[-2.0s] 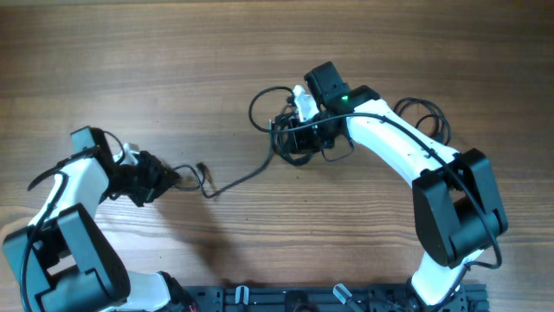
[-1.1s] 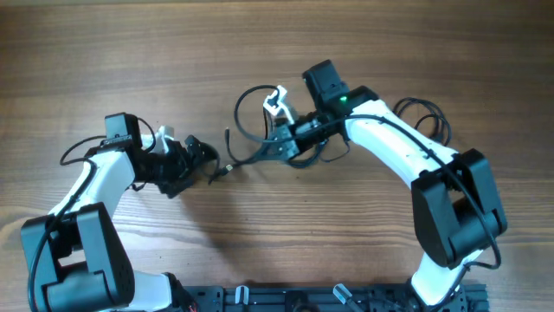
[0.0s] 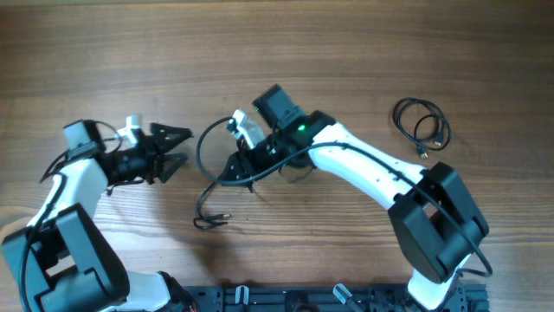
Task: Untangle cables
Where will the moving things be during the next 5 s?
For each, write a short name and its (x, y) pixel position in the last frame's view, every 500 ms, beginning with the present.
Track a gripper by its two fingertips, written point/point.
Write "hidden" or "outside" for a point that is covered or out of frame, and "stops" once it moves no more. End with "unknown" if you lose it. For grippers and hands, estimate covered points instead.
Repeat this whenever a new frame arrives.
thin black cable: (214, 202) (195, 222) (189, 231) (208, 194) (299, 125) (394, 105) (454, 133) (479, 158) (471, 157) (484, 154) (480, 154)
robot's left gripper: (187, 155)/(191, 133) (171, 172)/(177, 141) (168, 175)/(176, 143) (170, 167)/(174, 152) (170, 167)/(173, 155) (169, 168)/(173, 155) (170, 173)/(175, 157) (183, 174)/(191, 158) stops
robot's right gripper: (221, 183)/(236, 175) (197, 236)/(216, 214) (194, 249)/(208, 223) (212, 204)/(213, 203) (307, 84)/(308, 83) (435, 83)/(436, 84) (415, 97)/(454, 114) (448, 119)/(496, 135) (431, 99)/(437, 130) (515, 67)/(489, 98) (426, 63)/(421, 94)

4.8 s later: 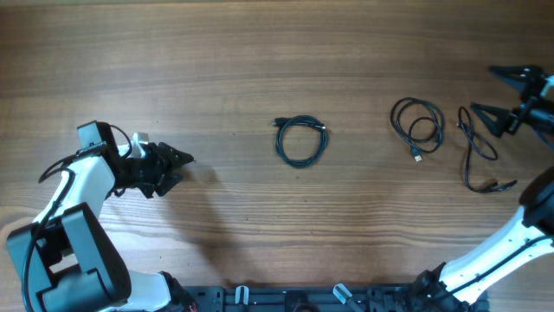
thin black cable: (480, 154) hidden hidden hidden hidden (455, 146) (458, 147) (461, 149) (461, 151) (462, 153) (464, 155)
black USB cable with silver plug: (417, 127) (417, 127) (417, 127) (418, 127) (419, 127) (420, 127) (415, 143) (412, 152) (417, 131) (422, 111) (424, 102)
robot's left gripper: (183, 175)/(192, 158) (183, 175)/(191, 159) (181, 177)/(190, 160) (180, 177)/(190, 160) (178, 179)/(188, 162) (178, 180)/(188, 163) stops
robot's right gripper: (486, 69)/(469, 103) (326, 91)/(345, 107) (357, 125)/(381, 132) (406, 136)/(406, 137) (425, 105)/(425, 105) (424, 103)/(425, 103) (407, 125)/(408, 126) (403, 134)/(403, 134) (407, 102)/(407, 102) (474, 50)/(474, 50) (444, 17)/(484, 24)

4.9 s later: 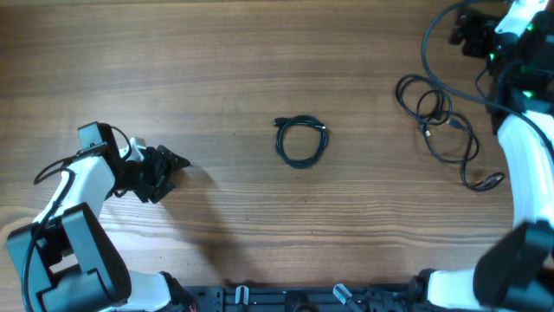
thick black cable: (300, 140) (300, 140) (300, 140) (300, 140) (299, 140) (295, 137) (294, 138) (280, 150) (274, 159) (277, 151) (285, 149)
robot's left gripper: (176, 184)/(188, 163) (176, 179)/(188, 160) (196, 172)/(211, 158) (238, 163)/(254, 151) (269, 154)/(283, 145) (246, 168)/(246, 168) (270, 158)/(285, 152) (249, 164)/(252, 163) (247, 162)/(247, 162) (249, 141)/(249, 141) (263, 144)/(263, 144)
robot's right gripper: (456, 10)/(499, 17) (324, 108)/(340, 106) (281, 166)/(299, 154) (305, 129)/(330, 124) (328, 120)/(358, 124) (324, 123)/(352, 128) (324, 124)/(351, 130) (323, 125)/(351, 131) (298, 143)/(326, 142) (295, 146)/(320, 145) (288, 135)/(298, 133)

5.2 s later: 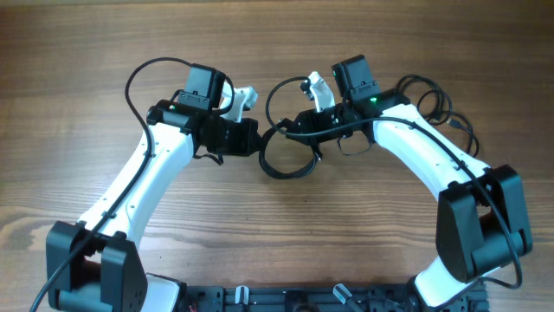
thick black cable: (288, 150) (284, 149) (276, 137) (281, 134) (283, 125) (284, 125) (286, 123) (289, 121) stops
robot's left gripper: (262, 144)/(263, 144) (260, 142)/(260, 142) (273, 136)/(273, 136) (259, 128)/(269, 116) (240, 121)/(255, 111) (243, 121)/(256, 118) (265, 113)/(273, 117) (266, 105)/(275, 109) (261, 89)/(273, 94) (270, 105)/(283, 109) (276, 107)/(285, 110)
robot's right gripper: (287, 134)/(297, 131) (297, 113)/(314, 112) (260, 168)/(278, 151) (255, 143)/(255, 142) (266, 122)/(266, 122) (267, 121)/(267, 121) (268, 123)/(268, 123) stops

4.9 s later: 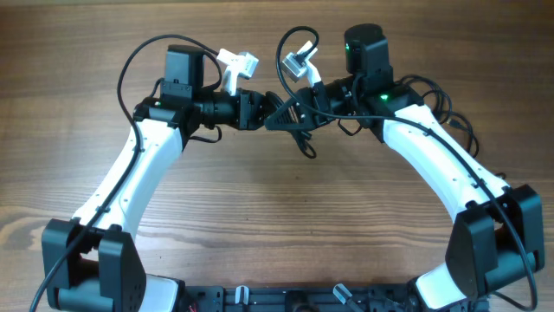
thick black cable: (291, 122) (291, 123) (292, 125) (290, 124) (286, 129) (272, 137) (274, 136) (277, 136) (274, 154) (271, 172) (272, 175)
robot's left gripper: (275, 107)/(284, 110) (283, 120)/(285, 121) (275, 118)/(285, 122) (280, 112)/(287, 116) (280, 128)/(280, 128) (245, 128)/(245, 128) (240, 129)/(240, 129) (246, 118)/(246, 118) (195, 137)/(213, 126) (201, 146)/(225, 132) (235, 168)/(255, 163)
robot's right gripper: (268, 125)/(268, 126) (268, 125)/(268, 126) (268, 125)/(268, 126) (268, 125)/(268, 126) (268, 126)/(268, 126) (270, 133)/(270, 133) (291, 131)/(292, 131) (303, 122)/(304, 122) (292, 138)/(293, 137) (278, 144)/(292, 136) (283, 144)/(301, 138)

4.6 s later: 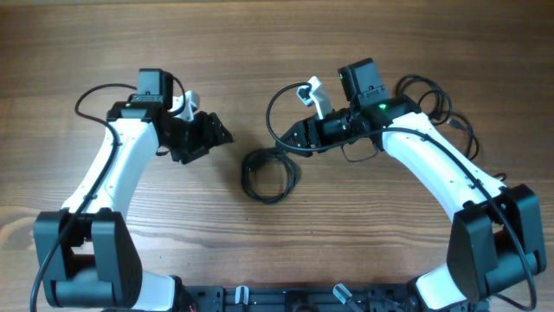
thick black cable: (270, 175) (273, 175) (275, 174) (274, 165) (261, 128) (256, 123) (266, 125) (272, 134) (273, 140) (266, 140) (254, 140)
robot's left gripper: (209, 149)/(230, 137) (242, 176)/(261, 173) (243, 183)/(247, 182) (251, 170)/(251, 170) (245, 150)/(245, 149) (248, 145)/(248, 145) (259, 149)/(260, 149) (266, 153)/(266, 153) (241, 162)/(241, 162) (205, 163)/(205, 163) (205, 162)/(205, 162)
robot's right gripper: (278, 145)/(293, 137) (283, 144)/(301, 138) (284, 146)/(302, 140) (284, 151)/(306, 145) (282, 142)/(298, 144) (271, 131)/(280, 132) (270, 128)/(279, 129) (277, 130)/(277, 130) (329, 140)/(330, 140) (319, 133)/(320, 133) (296, 131)/(316, 132)

